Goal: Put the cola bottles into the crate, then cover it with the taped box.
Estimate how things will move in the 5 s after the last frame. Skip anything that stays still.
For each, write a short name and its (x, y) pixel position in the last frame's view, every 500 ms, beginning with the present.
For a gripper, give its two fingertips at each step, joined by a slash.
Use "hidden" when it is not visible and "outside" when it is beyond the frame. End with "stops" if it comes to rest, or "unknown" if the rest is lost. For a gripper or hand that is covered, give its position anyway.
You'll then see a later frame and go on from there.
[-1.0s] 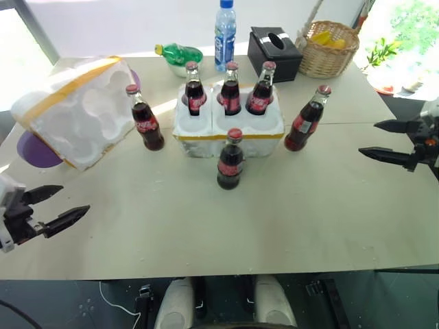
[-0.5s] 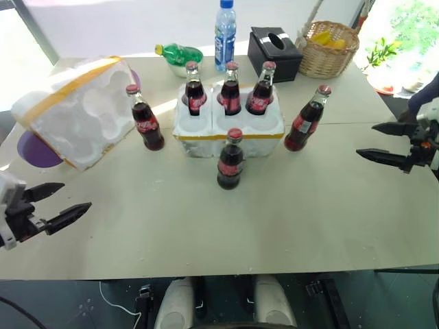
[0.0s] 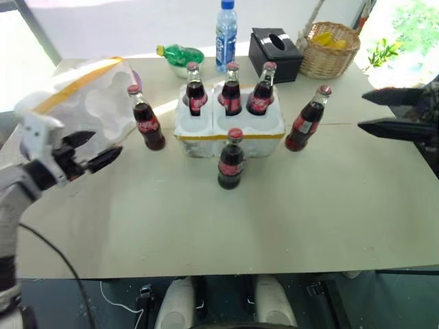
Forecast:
glass cola bottle: (147, 121) (147, 121) (145, 128) (172, 78) (197, 99) (193, 116) stops
glass cola bottle: (233, 161) (233, 161) (233, 161) (233, 161) (233, 161) (233, 161) (233, 161) (236, 159) (238, 111) (235, 105) (233, 114)
left gripper: (96, 132)/(123, 147) (143, 114)/(166, 127) (148, 125)/(164, 138) (179, 82)/(193, 94) (193, 100)/(205, 114) (167, 108)/(178, 127) (168, 147)/(177, 176) (171, 143)/(182, 171) (171, 128)/(185, 155) (169, 117)/(186, 143) (174, 121)/(190, 147)
right gripper: (361, 96)/(357, 125) (311, 101)/(312, 138) (310, 101)/(304, 131) (309, 115)/(299, 142) (303, 125)/(291, 150) (286, 143)/(273, 169) (250, 159)/(230, 178) (239, 158)/(219, 171) (237, 114)/(218, 125) (234, 110)/(217, 120) (271, 119)/(247, 132)

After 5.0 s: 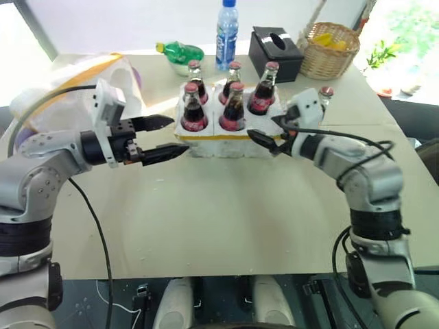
glass cola bottle: (307, 122) (307, 122) (307, 122) (325, 69) (301, 76) (268, 114) (268, 114) (268, 114) (268, 114) (268, 114) hidden
white foam box with yellow tape: (78, 112) (78, 112) (78, 112) (78, 112) (78, 112) (78, 112) (80, 110) (81, 109) (89, 91) (110, 12) (156, 41)
left gripper: (174, 121)/(190, 147) (191, 117)/(204, 145) (190, 114)/(202, 143) (187, 113)/(200, 141) (150, 118)/(166, 146) (104, 124)/(123, 153) (84, 127)/(99, 150) (64, 131)/(75, 148) (58, 121)/(64, 130) (80, 49)/(86, 58) (108, 62)/(112, 78)
right gripper: (271, 119)/(247, 132) (332, 132)/(304, 138) (311, 117)/(288, 123) (322, 64)/(300, 71) (310, 62)/(287, 73) (295, 87)/(270, 104) (301, 89)/(283, 114) (307, 90)/(296, 124) (314, 94)/(305, 131) (331, 107)/(317, 138) (334, 107)/(319, 137)

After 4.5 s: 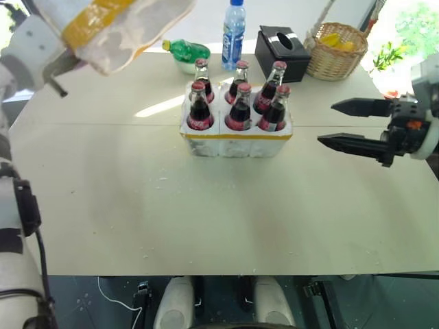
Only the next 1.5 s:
white foam box with yellow tape: (110, 12) (156, 41) (203, 70) (240, 93)
left gripper: (80, 49)/(86, 58) (108, 62)/(112, 78) (137, 74)/(137, 99) (151, 82)/(151, 116)
right gripper: (331, 107)/(317, 138) (334, 107)/(319, 137) (338, 108)/(320, 136) (343, 111)/(324, 134)

